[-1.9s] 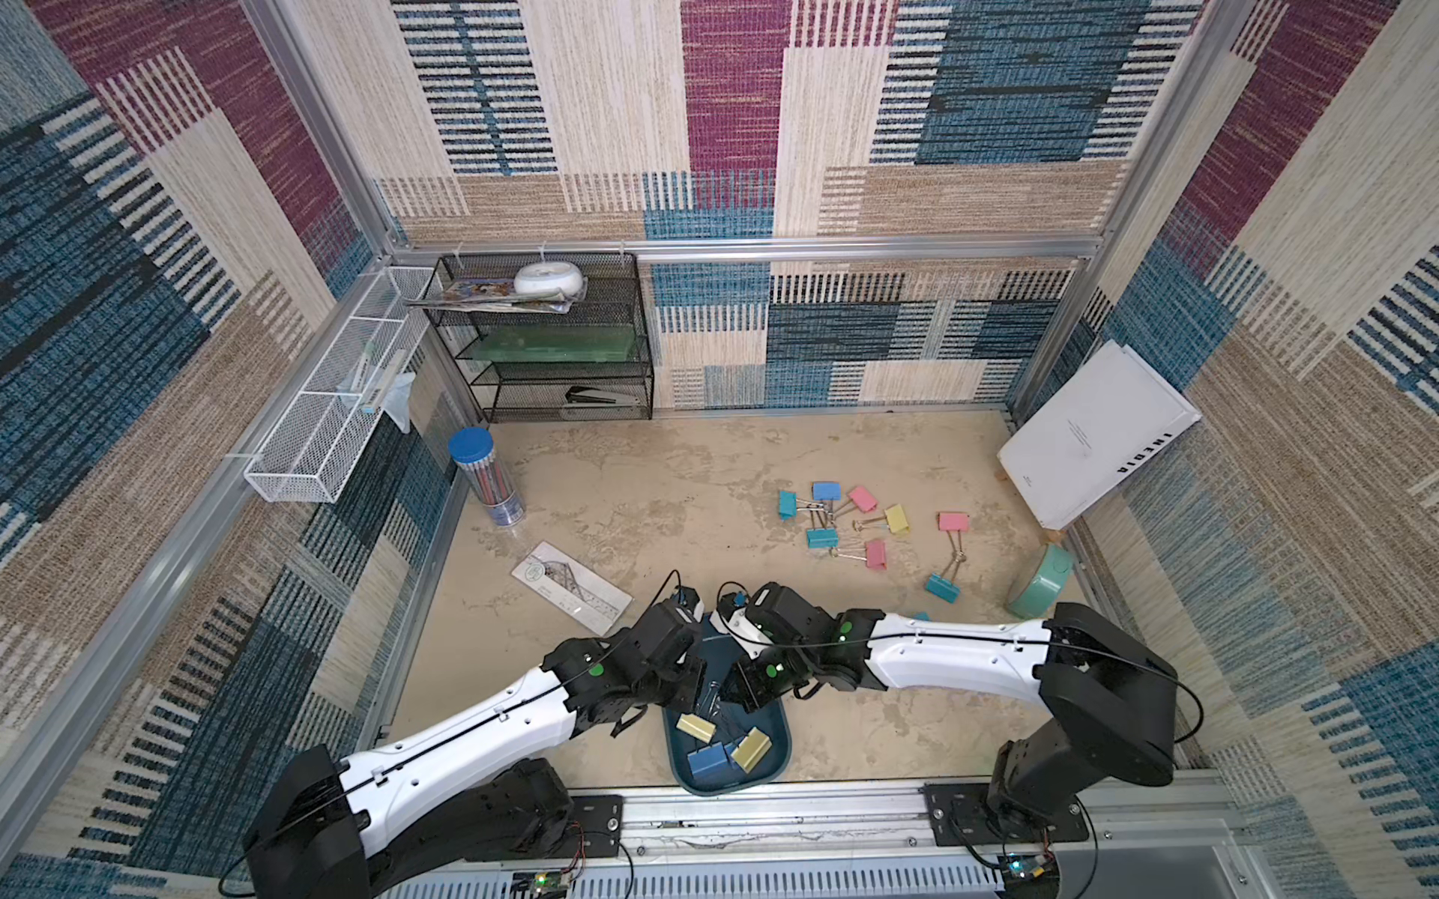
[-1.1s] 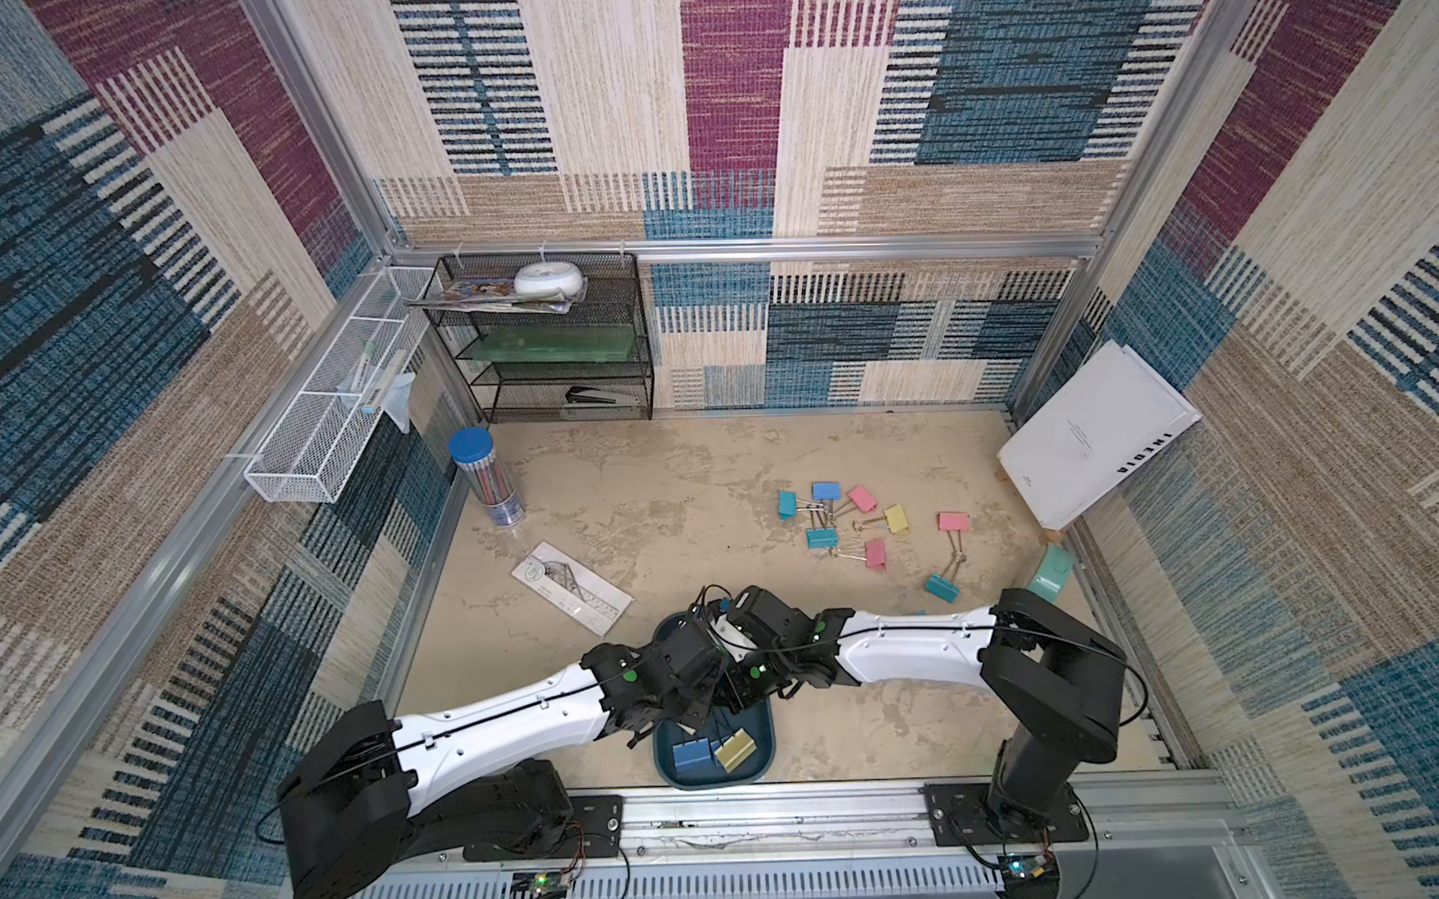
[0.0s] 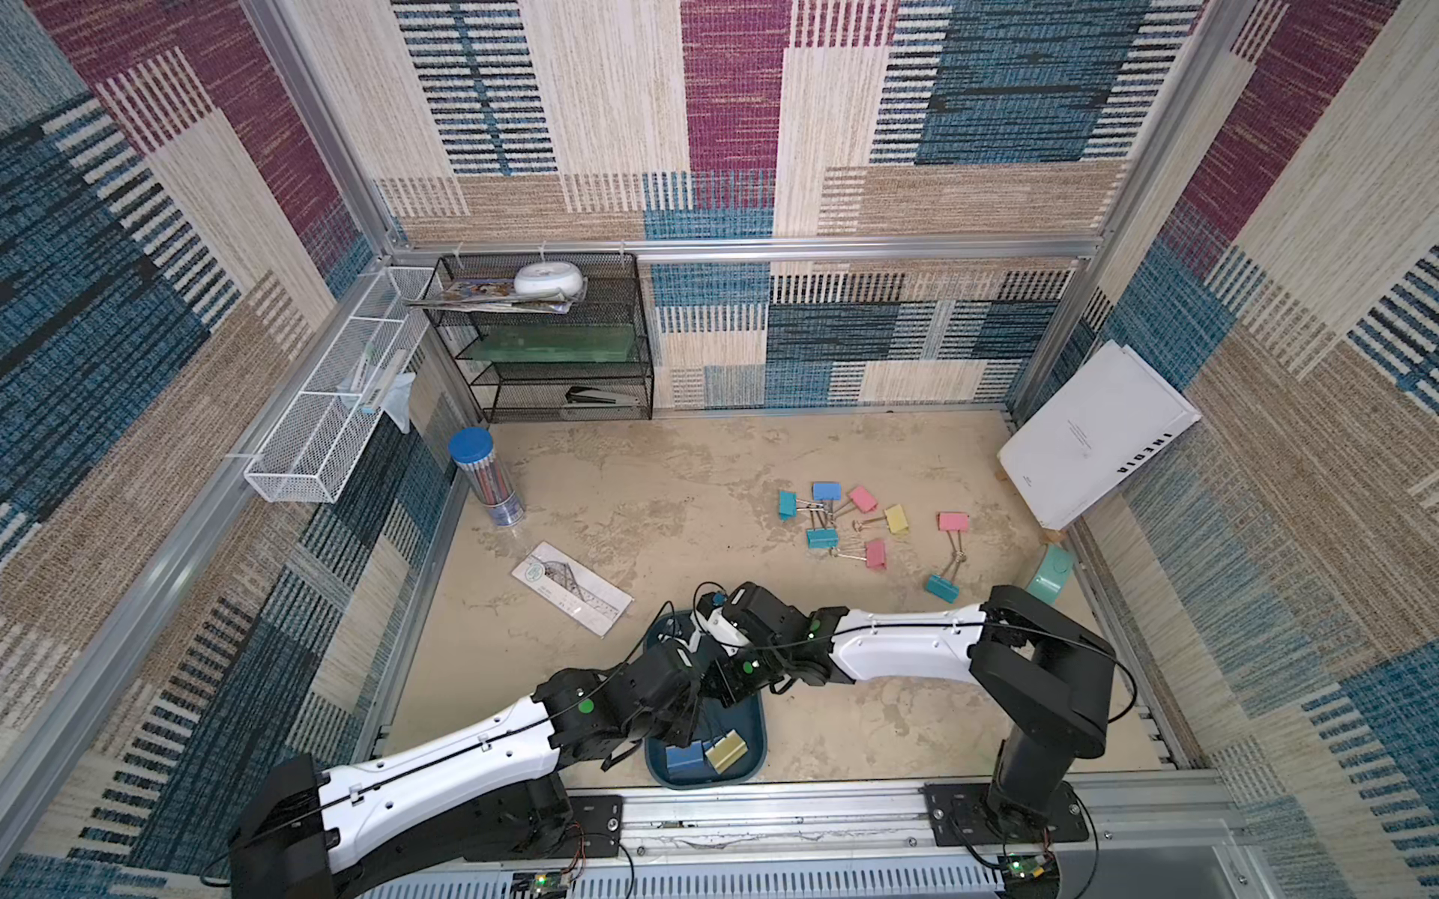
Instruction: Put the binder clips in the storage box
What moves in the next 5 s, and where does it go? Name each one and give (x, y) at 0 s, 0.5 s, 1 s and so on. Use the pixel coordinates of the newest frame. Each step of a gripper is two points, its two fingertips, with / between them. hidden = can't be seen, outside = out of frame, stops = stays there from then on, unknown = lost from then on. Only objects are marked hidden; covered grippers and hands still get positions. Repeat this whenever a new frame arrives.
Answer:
dark teal storage box: (706, 699) (699, 699) (689, 698) (687, 696) (685, 694) (684, 692) (684, 692) (693, 688) (733, 677) (741, 673) (744, 672)
yellow binder clip: hidden hidden hidden hidden hidden (663, 703) (664, 703) (673, 702) (710, 691) stops
robot's left gripper: (690, 704)/(692, 705) (680, 715)/(682, 715) (678, 716)/(680, 716) (673, 718)/(676, 719) (671, 689)/(694, 695) (623, 650)/(668, 648) (616, 669)/(662, 665) (651, 670)/(695, 669) (686, 661)/(730, 661) (688, 652)/(736, 654) (669, 619)/(718, 622)
robot's right gripper: (701, 693)/(702, 693) (693, 693)/(695, 692) (682, 692)/(683, 691) (673, 685)/(675, 685) (693, 669)/(695, 668) (731, 643)/(747, 639) (732, 667)/(750, 662) (747, 655)/(765, 651) (764, 634)/(782, 632) (799, 612)/(825, 608) (885, 649)/(887, 649)

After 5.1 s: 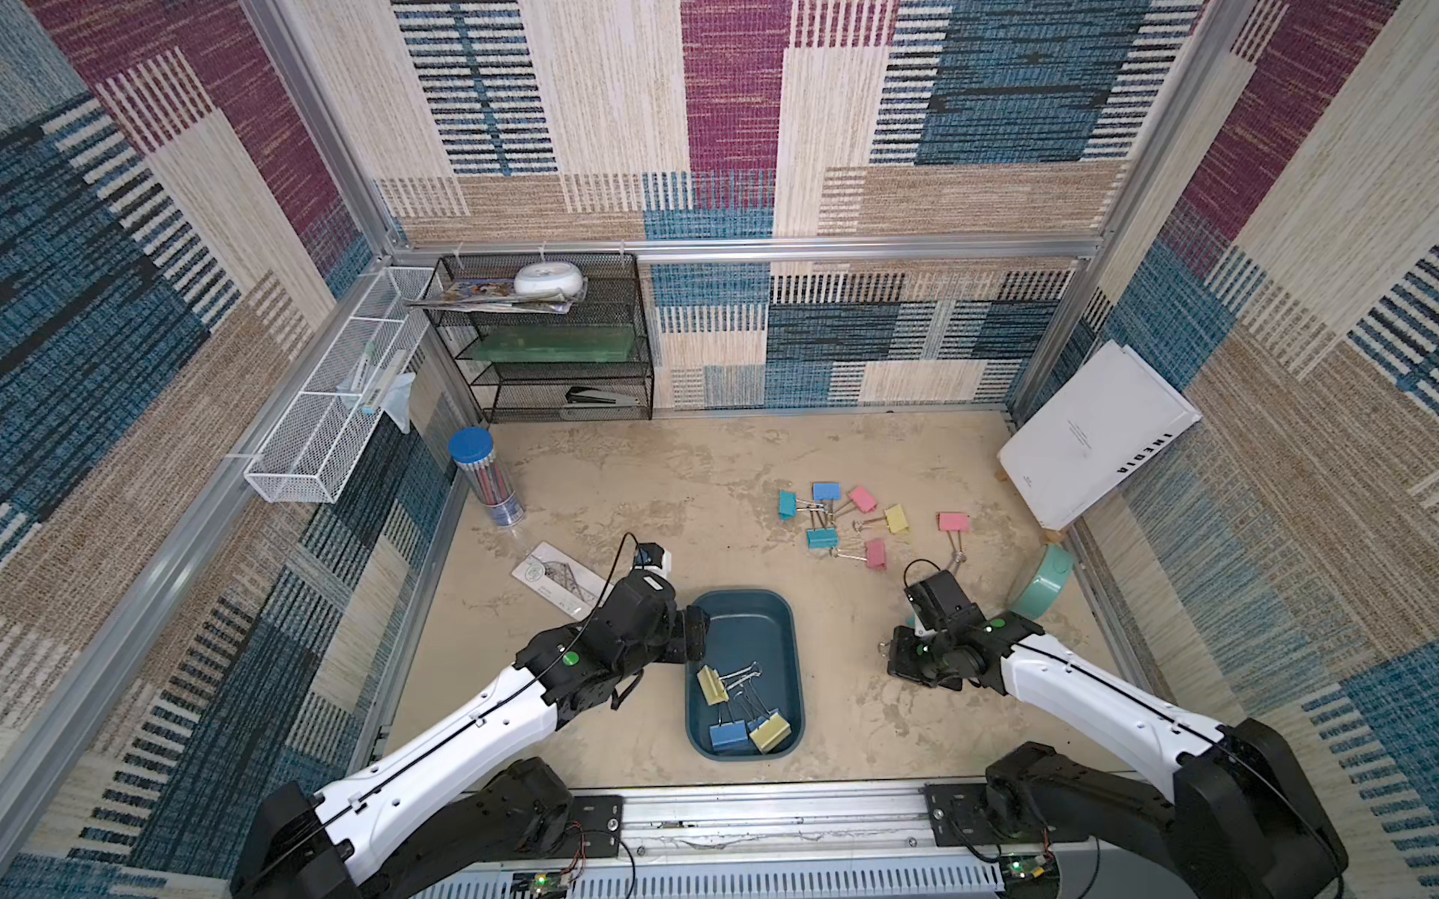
robot's left gripper: (659, 617)/(709, 619) (647, 623)/(696, 622) (643, 634)/(691, 634) (643, 635)/(691, 636) (642, 638)/(690, 639) stops
robot's right gripper: (895, 665)/(897, 665) (872, 608)/(873, 609) (877, 569)/(914, 580) (897, 599)/(942, 614) (880, 607)/(922, 617) (866, 612)/(906, 619) (861, 614)/(901, 617) (871, 616)/(900, 618) (806, 606)/(834, 601) (726, 702)/(754, 686) (740, 713)/(768, 698)

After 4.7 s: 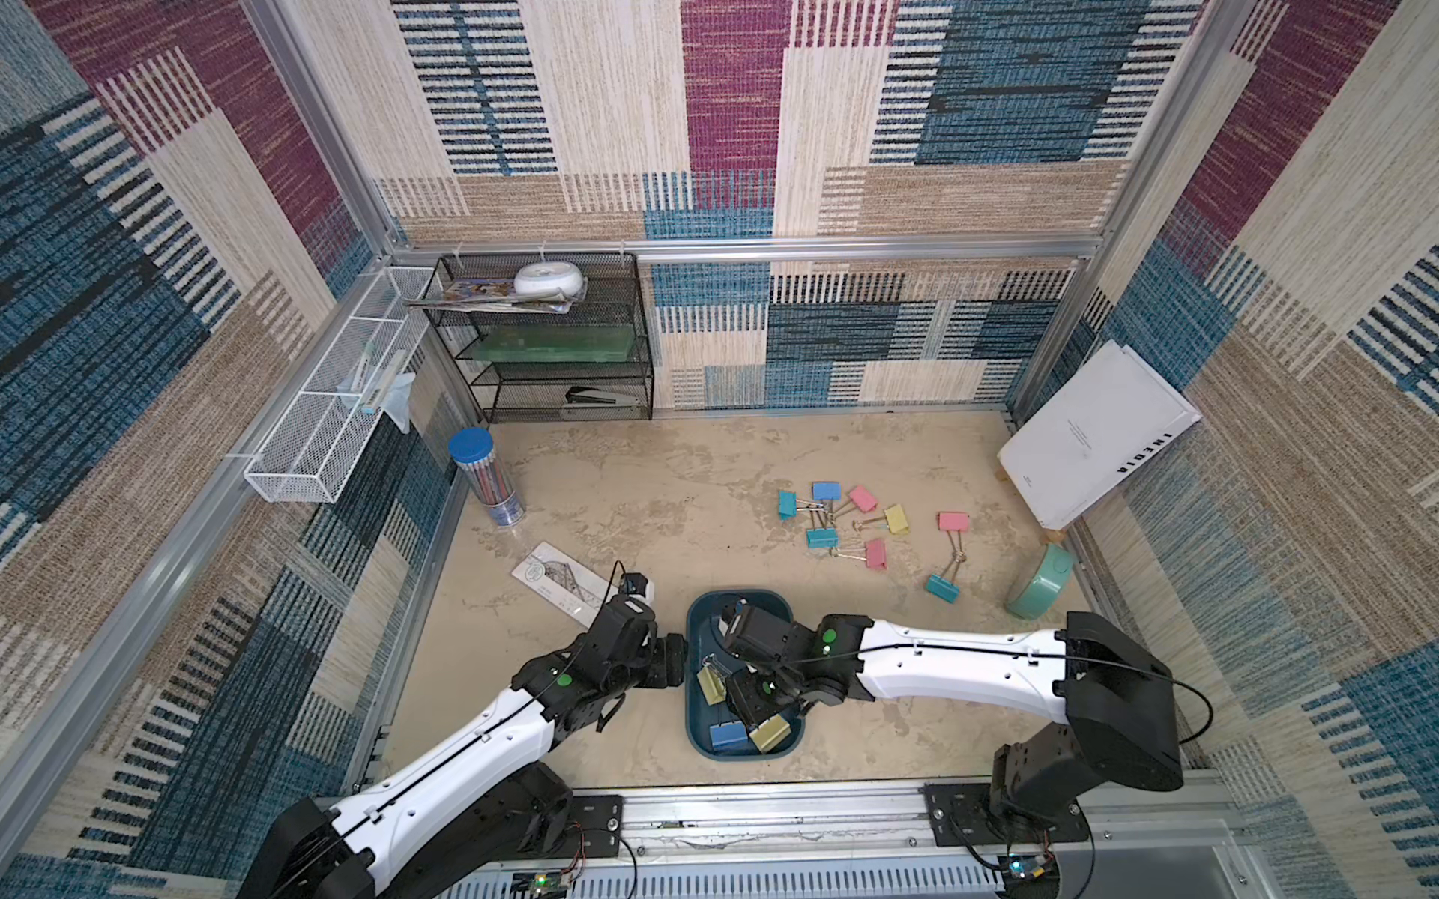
teal binder clip: (942, 584) hidden hidden hidden hidden hidden (803, 587) hidden hidden hidden (778, 692)
robot's right gripper: (731, 705)/(758, 690) (732, 708)/(771, 687) (860, 585)/(908, 594) (918, 591)/(964, 613) (914, 581)/(957, 601) (924, 577)/(955, 589) (870, 551)/(898, 554) (743, 656)/(770, 644) (743, 697)/(770, 685) (743, 689)/(774, 677) (738, 673)/(782, 657)

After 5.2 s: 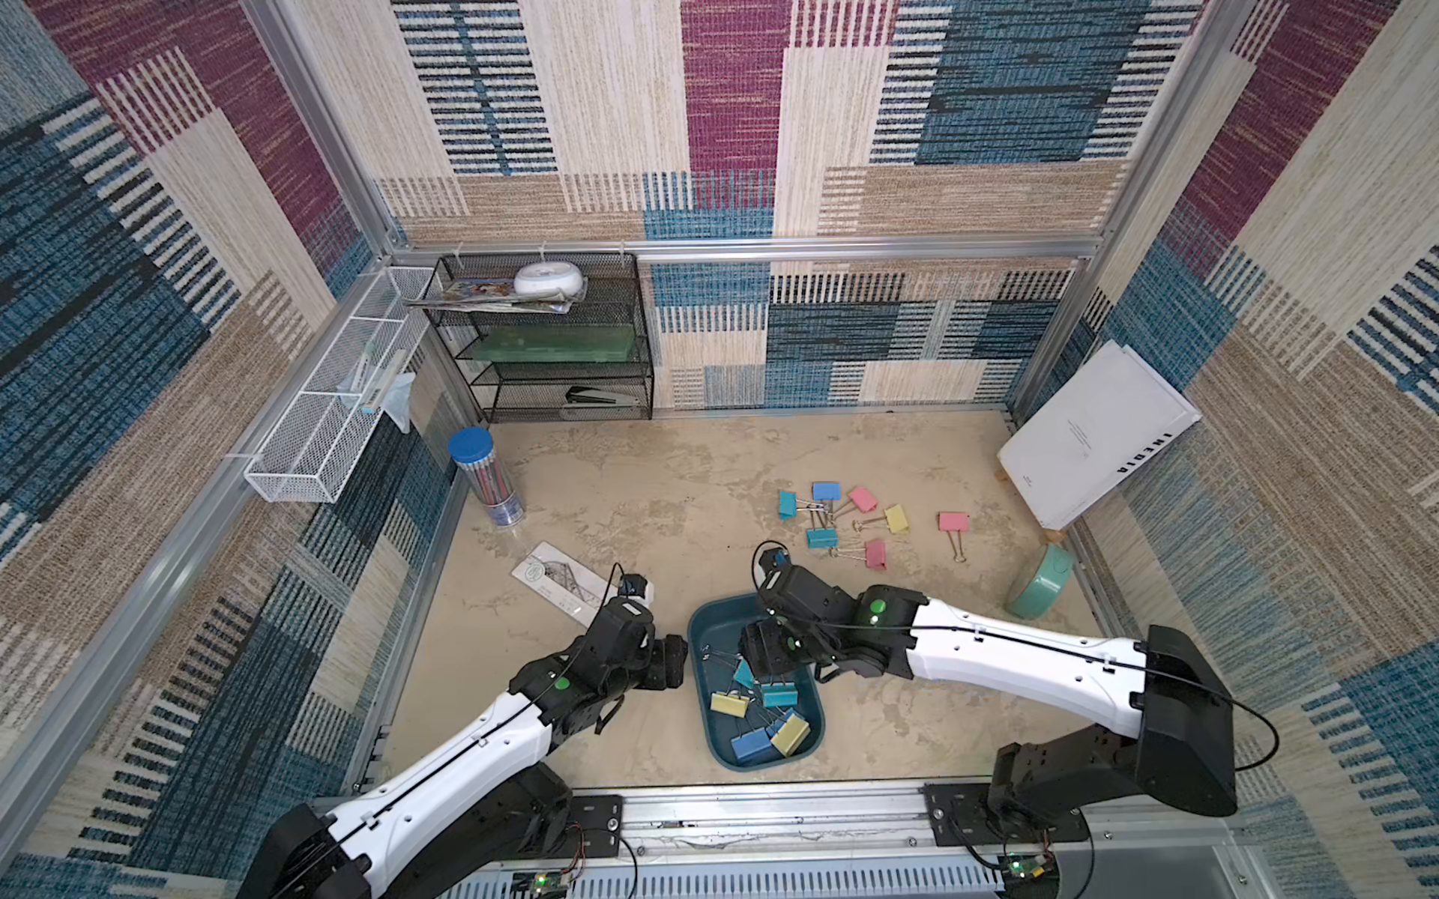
robot's right gripper: (743, 646)/(787, 633) (878, 553)/(925, 561) (894, 536)/(903, 537) (877, 530)/(883, 531) (879, 548)/(885, 549) (861, 561)/(895, 565) (855, 579)/(893, 570) (851, 577)/(888, 562) (834, 588)/(868, 570) stops

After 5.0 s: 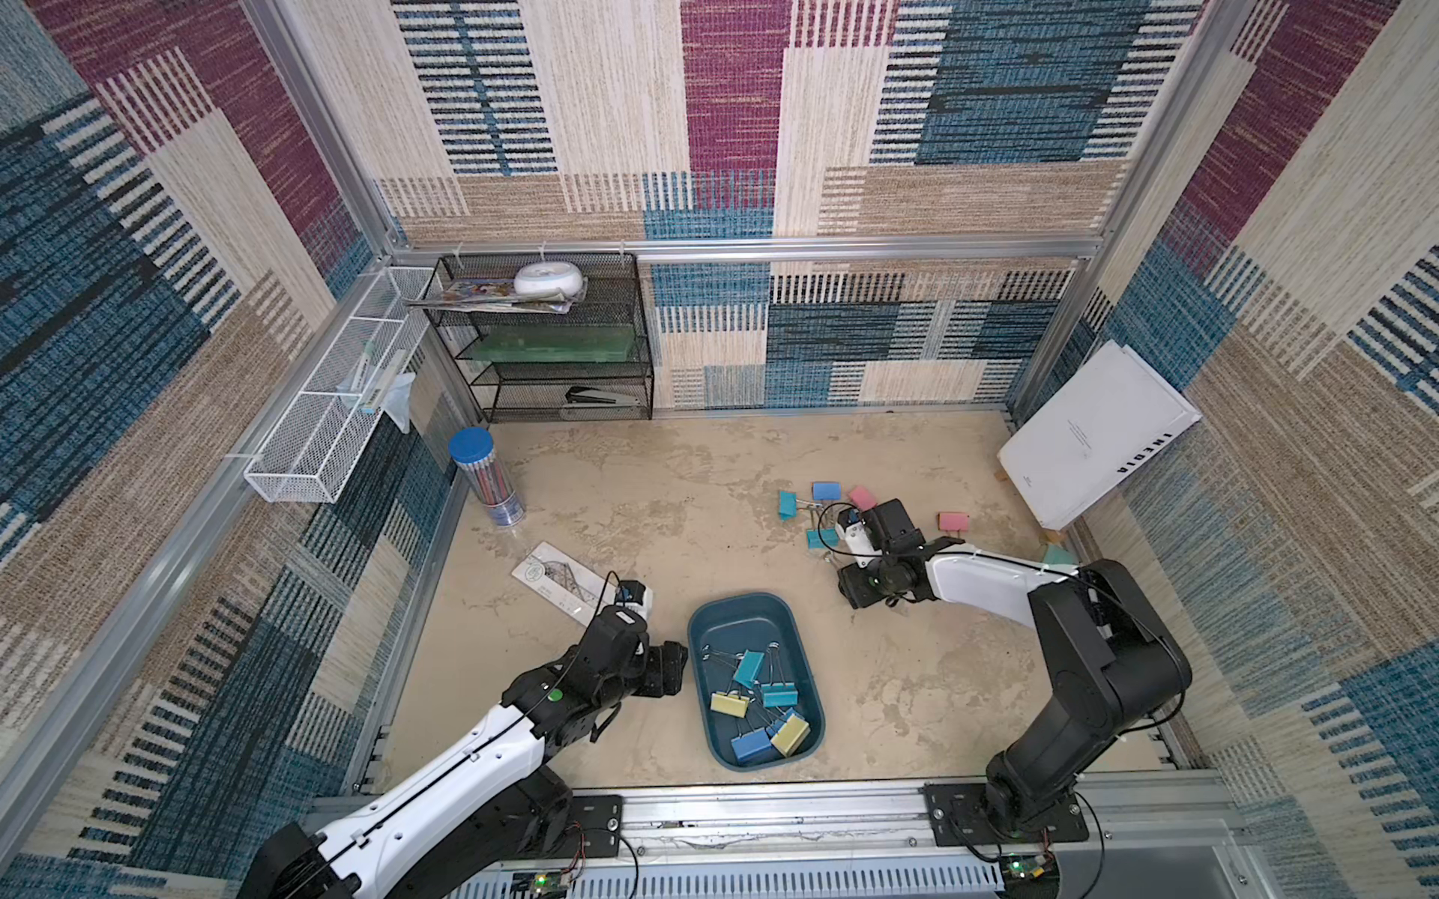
pink binder clip: hidden hidden (794, 582) hidden hidden hidden (771, 654) stops
robot's right gripper: (843, 591)/(869, 580) (848, 596)/(874, 586) (788, 592)/(814, 580) (748, 659)/(775, 645) (759, 668)/(785, 650) (753, 657)/(789, 631) (862, 548)/(910, 548) (942, 538)/(984, 561) (936, 522)/(978, 537) (930, 519)/(972, 524) (939, 519)/(965, 522)

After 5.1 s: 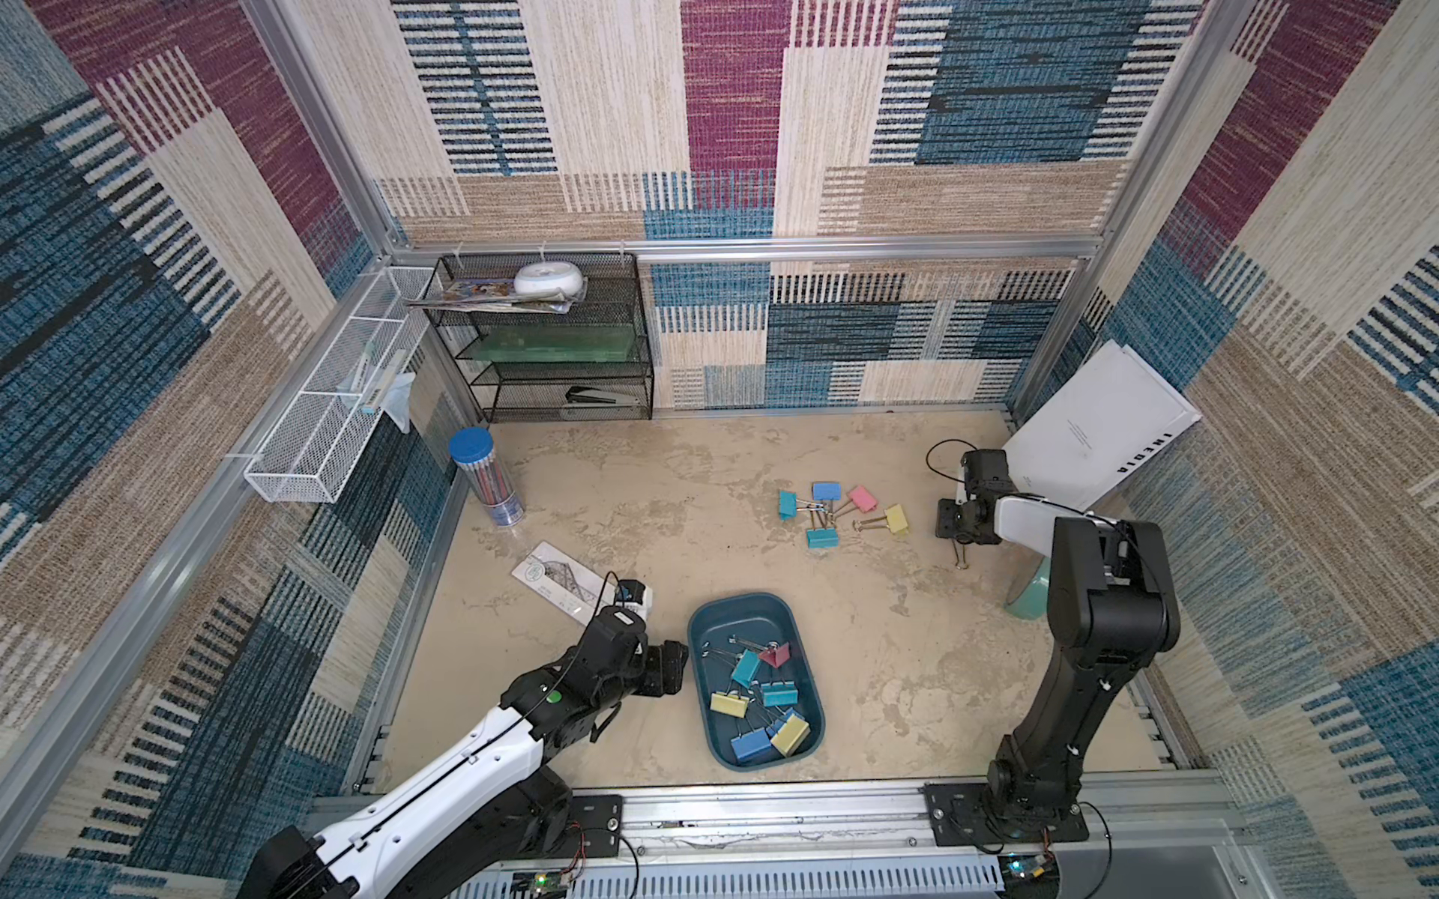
pink binder clip: (956, 530) (920, 510) hidden hidden hidden (719, 643) stops
robot's right gripper: (943, 523)/(970, 526) (846, 505)/(874, 501) (720, 611)/(747, 599) (707, 643)/(733, 630) (691, 636)/(731, 618) (868, 553)/(870, 553) (881, 512)/(882, 513) (878, 497)/(880, 497) (870, 510)/(871, 511) (900, 554)/(902, 554) (875, 527)/(927, 534)

